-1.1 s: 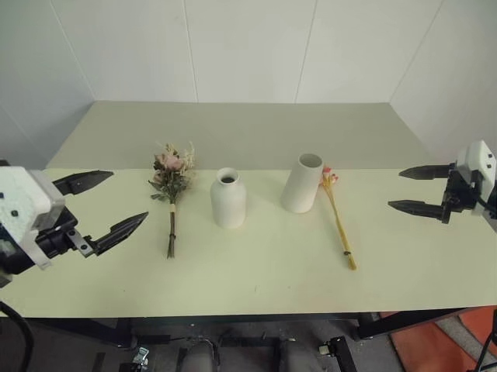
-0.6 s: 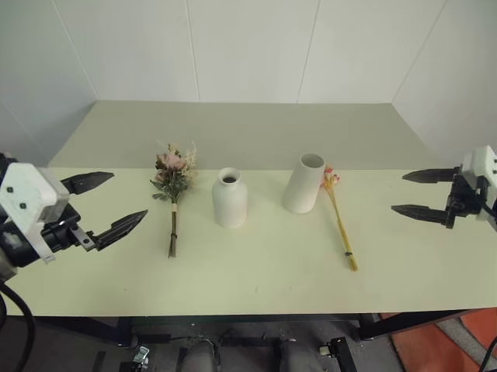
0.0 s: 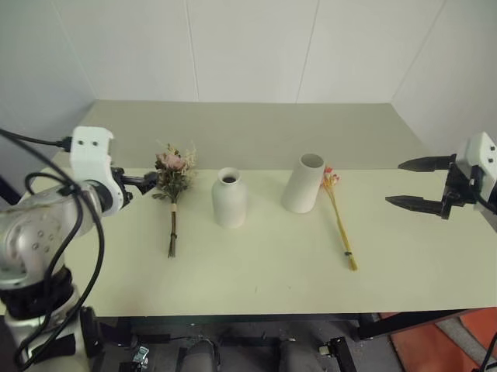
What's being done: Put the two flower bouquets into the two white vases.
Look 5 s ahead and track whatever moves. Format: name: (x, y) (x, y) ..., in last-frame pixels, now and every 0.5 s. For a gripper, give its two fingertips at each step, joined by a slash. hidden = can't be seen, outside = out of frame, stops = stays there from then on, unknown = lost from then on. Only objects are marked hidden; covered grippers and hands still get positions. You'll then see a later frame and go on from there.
pink rose and cream dried bouquet: (174, 188) (175, 188) (174, 188) (167, 167) (110, 66) (161, 45) (196, 57) (222, 81) (223, 105) (215, 111) (220, 112)
left gripper: (134, 191)/(159, 177) (161, 203)/(186, 196) (165, 208)/(191, 206) (167, 187)/(173, 186) (137, 93)/(143, 91) (182, 68)/(188, 67) (214, 86)/(220, 86) (231, 120)/(237, 122) (226, 150)/(246, 160) (199, 164)/(218, 189) (175, 173)/(189, 210)
right gripper: (398, 167)/(385, 198) (389, 164)/(378, 198) (393, 169)/(381, 202) (396, 168)/(383, 201) (406, 166)/(393, 199) (395, 177)/(384, 210) (401, 177)/(387, 212) (394, 174)/(381, 208) (394, 176)/(381, 209) (381, 182)/(365, 209) (365, 190)/(346, 209)

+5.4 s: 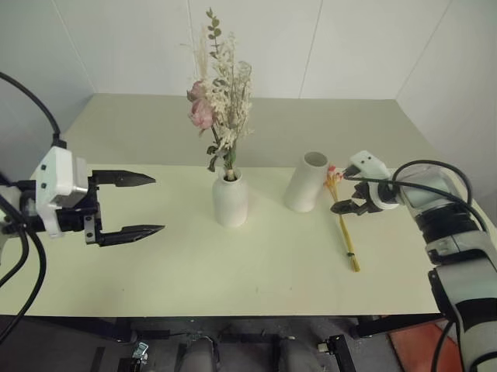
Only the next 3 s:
yellow-stemmed bouquet with pink flowers: (341, 215) (347, 213) (365, 165) (404, 45) (357, 64) (333, 93) (314, 118)
left gripper: (156, 181)/(165, 226) (155, 183)/(164, 230) (155, 184)/(166, 231) (155, 184)/(169, 230) (151, 185)/(166, 231) (149, 183)/(164, 228) (146, 179)/(163, 224)
right gripper: (352, 197)/(331, 209) (347, 204)/(337, 210) (364, 157)/(358, 159) (408, 35)/(402, 33) (355, 61)/(349, 61) (344, 104)/(327, 111) (339, 148)/(317, 161)

